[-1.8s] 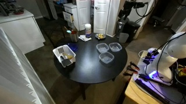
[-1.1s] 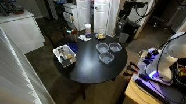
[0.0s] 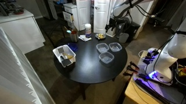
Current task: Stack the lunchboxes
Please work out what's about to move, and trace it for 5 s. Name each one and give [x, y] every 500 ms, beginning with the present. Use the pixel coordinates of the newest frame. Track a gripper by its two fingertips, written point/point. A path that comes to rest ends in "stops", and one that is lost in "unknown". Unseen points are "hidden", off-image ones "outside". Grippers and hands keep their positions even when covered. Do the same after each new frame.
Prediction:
gripper: [112, 31]/[107, 32] [105, 34]/[100, 36] [104, 34]/[99, 36] [104, 34]/[99, 36] [102, 39]/[97, 41] [100, 45]/[95, 47] [101, 49]/[97, 51] [98, 49]/[96, 49] [97, 48]/[97, 48] [100, 46]/[99, 47] [99, 48]/[99, 49]

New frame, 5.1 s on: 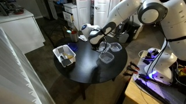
clear plastic lunchbox: [104, 47] [106, 53] [107, 54] [106, 55] [105, 55] stops
gripper: [99, 50]/[98, 50] [101, 57]/[101, 57] [102, 57]/[102, 58] [102, 56]/[101, 57] [102, 55]/[99, 58] [102, 50]/[98, 55] [104, 47]/[99, 50] [108, 48]/[103, 49] [111, 44]/[105, 46] [112, 48]/[107, 49] [110, 50]/[107, 50]

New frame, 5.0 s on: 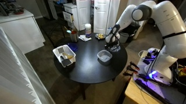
clear plastic lunchbox: [114, 47] [113, 46] [111, 43] [107, 46] [106, 50] [107, 52] [106, 53] [106, 54] [106, 54] [105, 53] [103, 53]
gripper: [110, 50]/[107, 50] [108, 49]/[108, 49] [106, 45]/[106, 46] [102, 50]/[101, 50] [102, 55]/[102, 56] [104, 55]/[103, 56] [104, 54]/[101, 57] [104, 53]/[99, 57] [103, 54]/[100, 57] [101, 55]/[101, 56] [100, 55]/[100, 56]

